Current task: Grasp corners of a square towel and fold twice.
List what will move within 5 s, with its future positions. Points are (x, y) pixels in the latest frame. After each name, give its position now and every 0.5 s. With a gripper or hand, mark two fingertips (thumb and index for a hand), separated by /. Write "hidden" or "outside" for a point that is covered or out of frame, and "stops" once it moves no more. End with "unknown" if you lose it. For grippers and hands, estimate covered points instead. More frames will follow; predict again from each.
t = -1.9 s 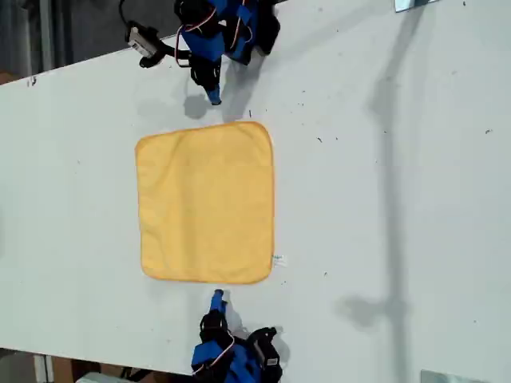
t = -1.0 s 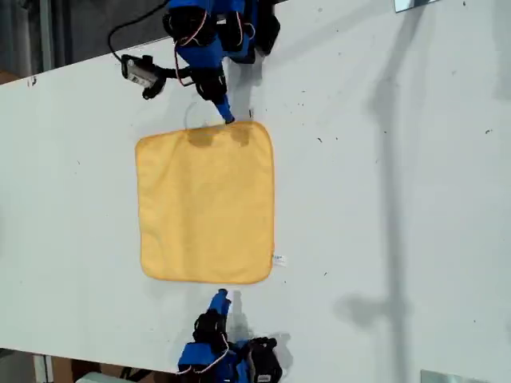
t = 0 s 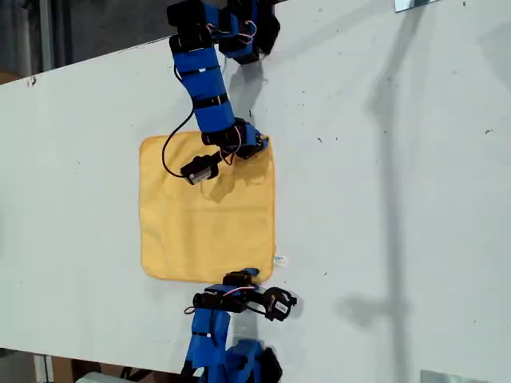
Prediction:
yellow towel: (208, 207) (209, 207) (201, 206) (191, 204) (162, 203) (158, 210) (158, 211) (161, 211) (164, 210) stops
left gripper: (267, 142)/(264, 138) (267, 143)/(264, 139) (241, 140)/(241, 136) (210, 137)/(213, 133) (134, 140)/(137, 137) (136, 155)/(140, 152) (137, 152)/(141, 149) (150, 150)/(151, 146) (163, 149)/(162, 143) (175, 148)/(173, 140) (177, 158)/(174, 138)
right gripper: (259, 271)/(258, 288) (263, 276)/(262, 285) (242, 272)/(241, 279) (215, 266)/(213, 273) (136, 277)/(137, 284) (129, 280)/(131, 285) (133, 282)/(134, 287) (146, 280)/(148, 286) (159, 278)/(161, 285) (172, 276)/(174, 284) (170, 270)/(175, 288)
hand on the left: outside outside outside outside outside (454, 72)/(444, 53) (485, 57)/(476, 41) (493, 62)/(482, 47) (501, 66)/(487, 52) (509, 69)/(493, 57) outside
hand on the right: outside outside outside outside outside (465, 318)/(463, 345) (506, 326)/(508, 345) outside outside outside outside

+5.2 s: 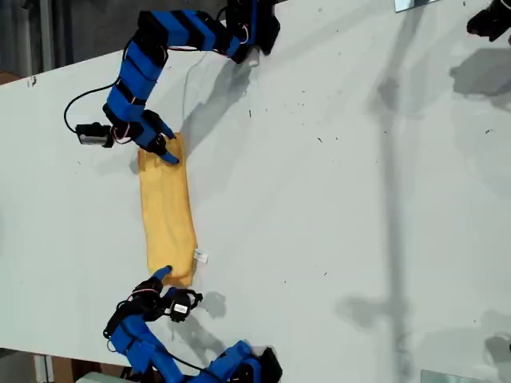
yellow towel: (168, 211) (167, 210) (168, 211) (165, 191) (160, 173) (157, 180) (157, 196) (161, 202) (165, 209) (168, 212) (168, 212)
left gripper: (177, 162)/(174, 137) (167, 159)/(167, 133) (164, 161)/(165, 135) (161, 135)/(159, 122) (154, 118)/(153, 105) (141, 145)/(143, 133) (139, 174)/(143, 164) (149, 164)/(151, 152) (158, 153)/(159, 140) (173, 139)/(176, 124) (196, 121)/(203, 104)
right gripper: (170, 268)/(176, 290) (164, 275)/(172, 296) (161, 280)/(169, 301) (161, 281)/(168, 302) (167, 278)/(173, 298) (170, 278)/(175, 298) (170, 279)/(175, 299) (169, 279)/(176, 300) (167, 279)/(177, 300) (181, 281)/(191, 301) (210, 286)/(221, 300)
hand on the left: outside outside (476, 51)/(475, 35) (478, 33)/(483, 18) (487, 9)/(495, 2) outside outside outside outside outside outside

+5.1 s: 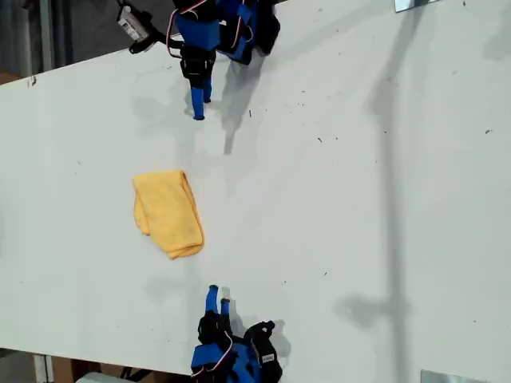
yellow towel: (168, 212) (168, 212) (168, 212) (168, 210) (175, 186) (189, 156) (195, 146) stops
left gripper: (199, 119)/(207, 101) (170, 165)/(172, 139) (161, 196)/(158, 172) (168, 182)/(167, 164) (179, 156)/(177, 143) (185, 132)/(188, 110) (192, 144)/(194, 117) (201, 171)/(199, 145) (215, 186)/(209, 160) (214, 183)/(209, 161) (212, 178)/(208, 160)
hand on the left: outside outside (487, 113)/(476, 101) (479, 102)/(474, 88) outside outside outside outside outside outside outside

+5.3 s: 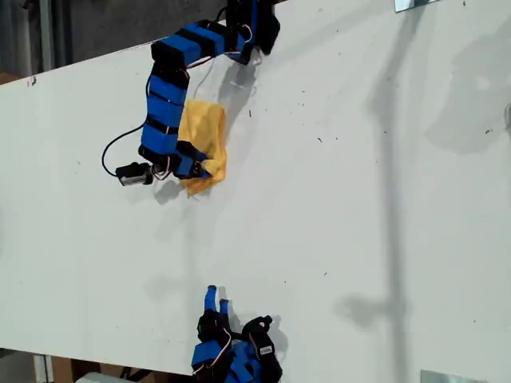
yellow towel: (196, 144) (194, 142) (188, 139) (184, 134) (184, 127) (184, 119) (185, 128) (188, 131) (191, 133) stops
left gripper: (211, 176)/(208, 160) (206, 168)/(201, 153) (181, 158)/(176, 142) (165, 137)/(164, 121) (161, 114)/(162, 98) (157, 91)/(161, 74) (167, 136)/(167, 120) (184, 160)/(183, 144) (193, 171)/(198, 150) (181, 175)/(182, 141) (188, 175)/(187, 139)

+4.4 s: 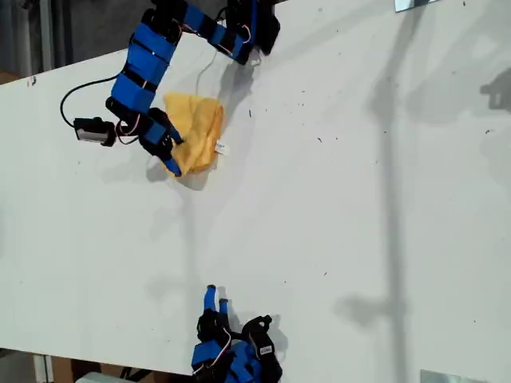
yellow towel: (191, 134) (191, 135) (192, 137) (191, 138) (194, 134) (217, 155) (245, 182) (249, 184) stops
left gripper: (179, 175)/(180, 142) (188, 175)/(187, 138) (189, 175)/(186, 141) (187, 150)/(187, 121) (198, 137)/(199, 110) (230, 157)/(223, 132) (262, 184)/(248, 160) (243, 173)/(229, 150) (206, 106)/(204, 89) (214, 118)/(216, 104) (222, 113)/(227, 103)
right gripper: (212, 286)/(224, 300) (212, 286)/(224, 300) (212, 286)/(224, 300) (212, 286)/(224, 300) (212, 286)/(224, 300) (212, 286)/(224, 300) (212, 286)/(224, 300) (212, 286)/(224, 300) (210, 285)/(224, 299) (214, 286)/(226, 300) (222, 284)/(229, 299)

